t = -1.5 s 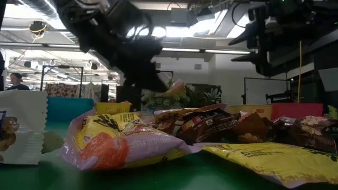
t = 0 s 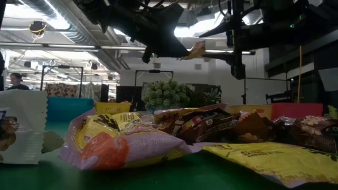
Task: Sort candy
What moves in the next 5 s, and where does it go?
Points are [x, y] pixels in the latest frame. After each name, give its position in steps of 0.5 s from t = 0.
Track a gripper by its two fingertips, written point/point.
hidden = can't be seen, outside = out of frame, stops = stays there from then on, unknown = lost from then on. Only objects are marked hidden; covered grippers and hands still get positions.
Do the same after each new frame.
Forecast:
small yellow candy packet: [195, 51] [195, 51] [195, 51] [200, 48] [220, 53] [238, 67] hidden hidden hidden hidden hidden
robot's left gripper: [188, 55]/[189, 54] [189, 54]/[189, 54] [189, 54]/[190, 53] [185, 59]/[190, 55] [185, 60]/[190, 56] [186, 59]/[191, 55] [180, 70]/[183, 66] [156, 84]/[157, 79] [140, 104]/[141, 100] [139, 127]/[141, 127] [140, 127]/[140, 127]
robot's right gripper: [200, 37]/[201, 55] [200, 44]/[201, 48] [200, 46]/[200, 46] [204, 39]/[204, 39] [224, 43]/[224, 43] [246, 74]/[246, 75] [245, 73]/[248, 77] [243, 71]/[250, 79] stops

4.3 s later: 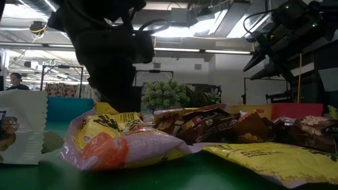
small red wrapped candy: hidden hidden hidden [145, 87] [115, 76] [85, 65] hidden hidden hidden hidden hidden
robot's left gripper: [138, 124]/[140, 124] [140, 127]/[141, 127] [142, 120]/[142, 120] [137, 83]/[137, 83] [92, 66]/[92, 66] [81, 65]/[81, 65] [77, 65]/[81, 67] [76, 67]/[81, 68] [79, 66]/[84, 68] stops
robot's right gripper: [243, 71]/[249, 79] [244, 72]/[250, 80] [244, 72]/[250, 80] [244, 73]/[251, 81] [244, 73]/[250, 81] [244, 73]/[250, 81] [244, 73]/[250, 81] [240, 59]/[245, 70] [248, 54]/[251, 67] [258, 88]/[266, 98] [253, 116]/[263, 124]

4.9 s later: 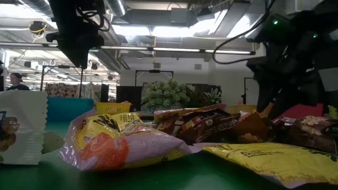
purple and yellow candy bag: hidden hidden hidden [236, 118] [234, 116] [232, 115] [231, 113] [230, 112] [230, 112] [230, 111] [228, 105]
robot's left gripper: [79, 66]/[85, 68] [81, 66]/[86, 67] [89, 64]/[94, 65] [102, 58]/[108, 57] [123, 45]/[128, 42] [162, 58]/[165, 54] [190, 86]/[196, 83] [197, 98]/[203, 95] [204, 102]/[210, 99] [205, 102]/[211, 98] [211, 100]/[215, 96]
robot's right gripper: [256, 113]/[267, 120] [248, 122]/[259, 130] [245, 120]/[250, 125] [246, 122]/[247, 122] [234, 109]/[234, 109] [230, 103]/[230, 103] [228, 101]/[228, 101] [227, 98]/[227, 98] [227, 98]/[227, 98] [227, 96]/[227, 96] [228, 88]/[228, 88]

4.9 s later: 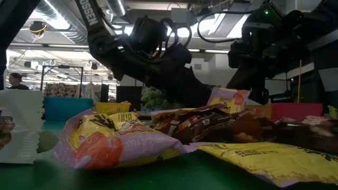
red Skittles packet: hidden hidden [227, 99] [226, 96] [226, 94] [226, 83] [227, 85] [227, 81] [232, 77] [236, 76] [228, 79]
robot's left gripper: [210, 100]/[214, 96] [216, 90]/[219, 84] [213, 92]/[218, 88] [213, 91]/[218, 87] [223, 66]/[228, 59] [227, 58]/[231, 51] [227, 71]/[228, 63] [226, 75]/[225, 68] [227, 73]/[226, 68] [227, 72]/[227, 72] [221, 74]/[221, 74]
robot's right gripper: [227, 89]/[227, 89] [232, 84]/[232, 84] [232, 85]/[232, 85] [232, 81]/[232, 81] [231, 79]/[231, 79] [233, 64]/[233, 64] [238, 67]/[238, 67] [234, 59]/[234, 59] [229, 61]/[229, 61] [229, 61]/[229, 63] [233, 34]/[228, 56]

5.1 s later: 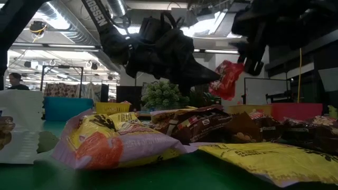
red Skittles packet: [226, 80] [210, 71] [159, 77] [118, 82] hidden hidden hidden hidden hidden hidden hidden
robot's left gripper: [218, 76]/[218, 76] [202, 68]/[202, 68] [142, 61]/[142, 61] [114, 81]/[114, 81] [107, 88]/[108, 88] [115, 86]/[121, 87] [122, 86]/[127, 86] [124, 85]/[129, 85] [127, 84]/[131, 84] [141, 75]/[145, 73] [159, 51]/[161, 47]
robot's right gripper: [237, 21]/[231, 43] outside/[250, 23] [261, 43]/[259, 62] [260, 51]/[259, 69] [261, 52]/[260, 69] [263, 55]/[264, 73] [287, 98]/[290, 108] [294, 123]/[296, 128] [298, 132]/[298, 135] [300, 133]/[300, 134] [288, 116]/[288, 116]

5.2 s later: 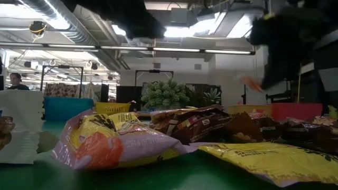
orange candy in clear wrapper: [251, 83] [224, 42] [216, 26] [211, 15] [209, 10] [209, 10] [209, 10] [209, 10] [209, 7] [207, 4] [206, 4]
robot's left gripper: [165, 35]/[166, 30] [181, 4]/[180, 1] outside outside outside outside outside outside outside outside outside
robot's right gripper: [261, 88]/[261, 89] [231, 46]/[231, 46] [225, 34]/[225, 35] [219, 20]/[219, 21] [219, 20]/[219, 21] [219, 20]/[219, 21] [219, 20]/[219, 21] [219, 20]/[219, 21] [217, 16]/[217, 17] [215, 12]/[215, 13] [214, 11]/[214, 12]

